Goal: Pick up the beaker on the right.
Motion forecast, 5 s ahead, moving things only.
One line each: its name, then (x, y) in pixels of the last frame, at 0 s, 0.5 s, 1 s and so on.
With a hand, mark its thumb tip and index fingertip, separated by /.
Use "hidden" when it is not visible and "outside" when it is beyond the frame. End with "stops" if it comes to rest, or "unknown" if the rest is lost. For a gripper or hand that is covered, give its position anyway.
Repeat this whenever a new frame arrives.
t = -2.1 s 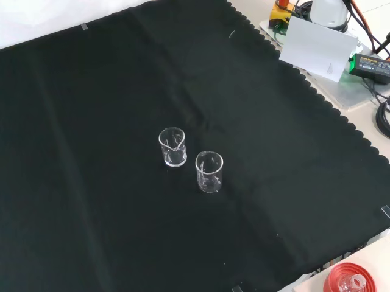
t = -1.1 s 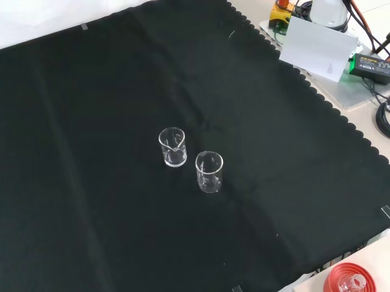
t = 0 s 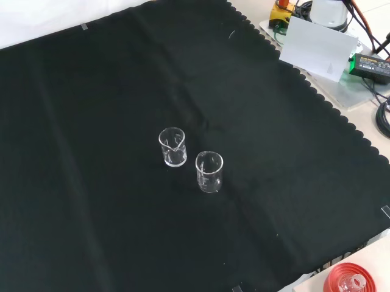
white and black robot hand: outside (184, 31)/(142, 23) (184, 51)/(138, 43) (184, 68)/(137, 62) (184, 82)/(136, 80) (185, 96)/(137, 97) (192, 107)/(143, 112) (196, 113)/(144, 120) (195, 117)/(145, 126) (198, 123)/(147, 132) (201, 130)/(149, 139)

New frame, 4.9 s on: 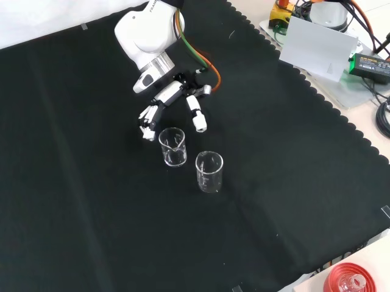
white and black robot hand: (202, 130)/(149, 138) (200, 133)/(150, 141) (201, 136)/(150, 144) (201, 140)/(150, 147) (202, 142)/(151, 150) (201, 143)/(150, 151) (199, 145)/(150, 153) (200, 146)/(150, 155) (198, 149)/(153, 158) (197, 147)/(154, 159) (197, 145)/(155, 158)

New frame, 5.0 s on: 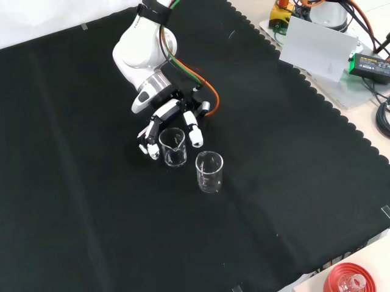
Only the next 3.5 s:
clear glass beaker: (173, 147) (173, 147) (173, 147) (173, 147) (175, 143) (175, 134) (176, 126) (176, 120)
white and black robot hand: (197, 145)/(155, 158) (198, 148)/(156, 161) (191, 152)/(157, 162) (190, 152)/(160, 162) (192, 150)/(162, 159) (193, 143)/(163, 151) (194, 135)/(163, 143) (194, 131)/(163, 138)

